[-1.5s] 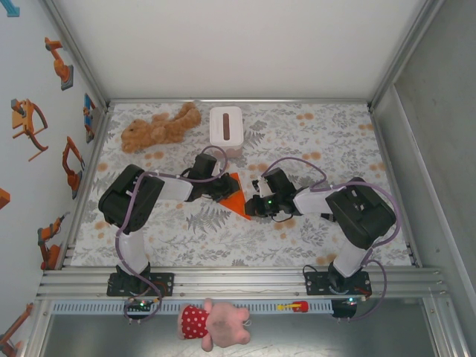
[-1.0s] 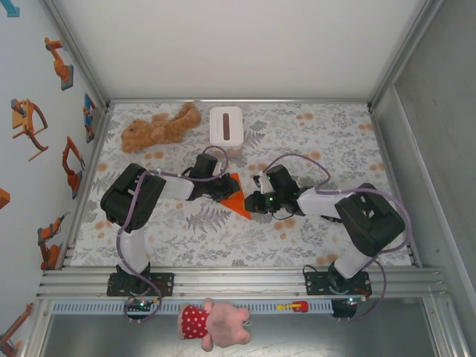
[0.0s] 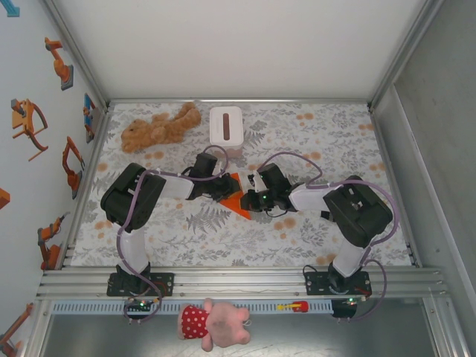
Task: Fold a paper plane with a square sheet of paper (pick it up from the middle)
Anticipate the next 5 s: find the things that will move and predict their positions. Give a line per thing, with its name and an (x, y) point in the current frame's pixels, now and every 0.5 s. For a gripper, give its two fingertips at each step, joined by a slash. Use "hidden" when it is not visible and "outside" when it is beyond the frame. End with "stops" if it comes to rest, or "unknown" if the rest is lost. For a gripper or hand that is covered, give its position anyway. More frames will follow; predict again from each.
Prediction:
robot's right gripper: (239, 206)/(240, 206) (241, 207)/(242, 207) (242, 207)/(242, 207) (242, 207)/(242, 207) (242, 206)/(243, 206) (241, 198)/(241, 198) (236, 201)/(236, 201) (239, 207)/(239, 207) (247, 217)/(247, 217) (250, 213)/(250, 213) (238, 198)/(238, 198)

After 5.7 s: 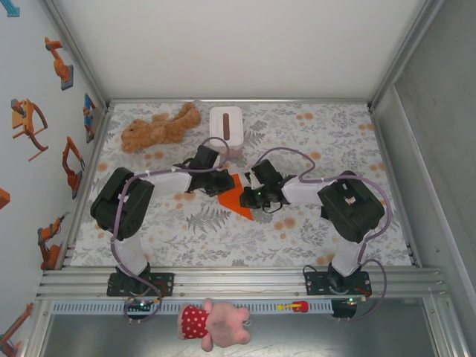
orange folded paper: (235, 196) (239, 200) (239, 200) (237, 199) (236, 197) (235, 197) (235, 196) (232, 178) (230, 160) (230, 157) (227, 156)
robot's left gripper: (233, 188)/(235, 187) (238, 194)/(239, 194) (233, 191)/(235, 190) (221, 181)/(223, 180) (199, 168)/(206, 165) (195, 183)/(207, 176) (197, 179)/(211, 169) (212, 169)/(221, 162) (230, 167)/(235, 165) (234, 162)/(236, 161) (234, 163)/(236, 163)
robot's right gripper: (241, 204)/(241, 204) (244, 208)/(244, 208) (245, 209)/(245, 209) (245, 207)/(245, 207) (240, 194)/(244, 195) (242, 191)/(250, 192) (242, 190)/(242, 190) (242, 167)/(242, 167) (238, 153)/(238, 153) (238, 151)/(239, 151) (240, 151)/(242, 153)

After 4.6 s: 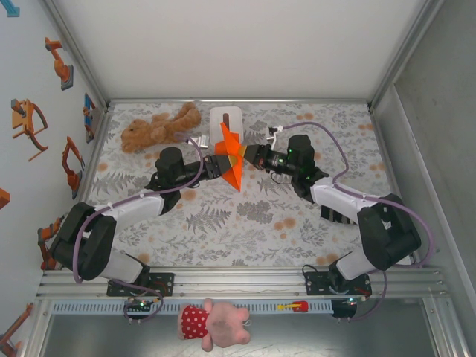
orange folded paper: (230, 156) (226, 155) (216, 157) (210, 166) (222, 174) (230, 181) (234, 185) (235, 186) (232, 185) (236, 184) (240, 184)
robot's left gripper: (234, 162)/(236, 162) (234, 165)/(235, 165) (221, 163)/(223, 164) (217, 174)/(219, 175) (223, 183)/(226, 185) (227, 185)/(235, 190) (247, 198)/(260, 203) (227, 187)/(241, 187) (222, 186)/(235, 184) (225, 187)/(234, 183) (233, 188)/(240, 183)
robot's right gripper: (239, 151)/(239, 151) (246, 151)/(249, 155) (275, 154)/(281, 157) (295, 161)/(302, 166) (299, 164)/(306, 169) (298, 165)/(306, 170) (297, 167)/(305, 172) (293, 167)/(302, 173) (290, 170)/(299, 176) (282, 172)/(290, 178) (254, 191)/(260, 197)

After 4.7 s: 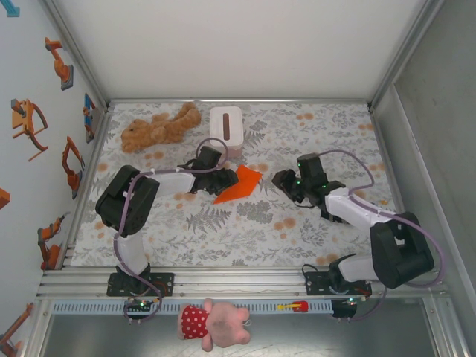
orange folded paper: (239, 184) (240, 184) (242, 184) (242, 183) (242, 183) (246, 179) (253, 179) (257, 179) (257, 178) (258, 180) (259, 184)
robot's left gripper: (230, 187)/(238, 183) (233, 188)/(240, 183) (233, 188)/(240, 183) (233, 188)/(240, 183) (233, 188)/(241, 182) (230, 188)/(239, 183) (230, 184)/(245, 187) (241, 184)/(254, 195) (245, 188)/(253, 197) (246, 190)/(250, 195) (248, 197)/(250, 201)
robot's right gripper: (274, 181)/(280, 187) (251, 194)/(256, 200) (250, 193)/(253, 197) (247, 186)/(249, 189) (246, 185)/(248, 188) (250, 187)/(250, 187) (259, 186)/(259, 187) (260, 184)/(261, 185) (258, 183)/(258, 183) (257, 181)/(260, 185) (270, 177)/(276, 186)

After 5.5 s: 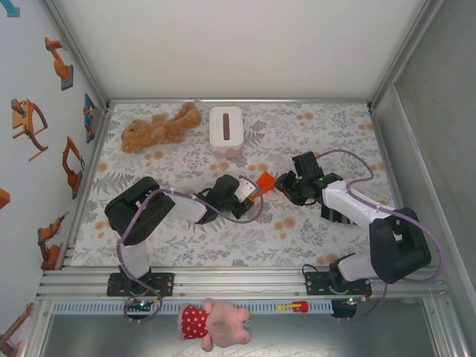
orange folded paper: (260, 187) (260, 189) (261, 191) (262, 192) (261, 193) (261, 195) stops
robot's left gripper: (251, 199)/(253, 202) (252, 201)/(255, 204) (255, 201)/(257, 203) (255, 201)/(257, 203) (256, 203)/(258, 203) (257, 203)/(260, 204) (252, 204)/(258, 206) (251, 205)/(257, 206) (252, 204)/(255, 204) (253, 207)/(254, 208) (253, 209)/(254, 209)
robot's right gripper: (277, 186)/(284, 193) (271, 192)/(280, 199) (266, 195)/(276, 201) (261, 192)/(273, 198) (263, 188)/(276, 193) (262, 188)/(276, 194) (263, 188)/(276, 194) (263, 189)/(276, 194) (263, 189)/(276, 194) (264, 189)/(276, 194) (267, 191)/(279, 196)

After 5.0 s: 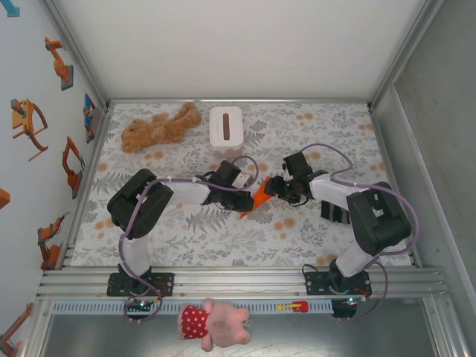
robot's left gripper: (253, 209)/(254, 209) (253, 209)/(254, 209) (253, 209)/(254, 209) (253, 209)/(255, 209) (253, 209)/(255, 209) (253, 209)/(255, 209) (253, 209)/(255, 209) (253, 209)/(255, 209) (246, 209)/(248, 210) (243, 213)/(246, 213) (240, 212)/(244, 212)
robot's right gripper: (267, 191)/(279, 196) (269, 190)/(277, 193) (256, 194)/(257, 194) (257, 197)/(258, 197) (261, 198)/(261, 198) (262, 200)/(262, 200) (260, 197)/(260, 198) stops

